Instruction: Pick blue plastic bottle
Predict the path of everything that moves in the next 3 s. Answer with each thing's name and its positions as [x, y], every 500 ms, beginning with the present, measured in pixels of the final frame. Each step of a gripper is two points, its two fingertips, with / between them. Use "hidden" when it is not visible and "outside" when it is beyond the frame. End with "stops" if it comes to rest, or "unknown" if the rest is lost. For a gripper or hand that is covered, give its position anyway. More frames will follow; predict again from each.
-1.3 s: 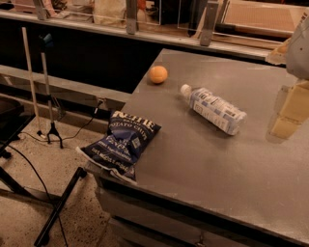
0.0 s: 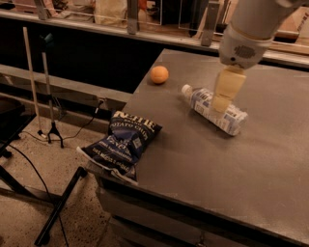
clear plastic bottle with blue label: [215, 110] [215, 110] [215, 110] [215, 110] [213, 111] [213, 108] [212, 103]
robot gripper: [215, 116]/[225, 82] [200, 113]/[212, 81] [195, 116]/[208, 85] [195, 123]/[209, 92] [196, 122]/[206, 99] [199, 118]/[204, 101] [198, 114]/[203, 97]

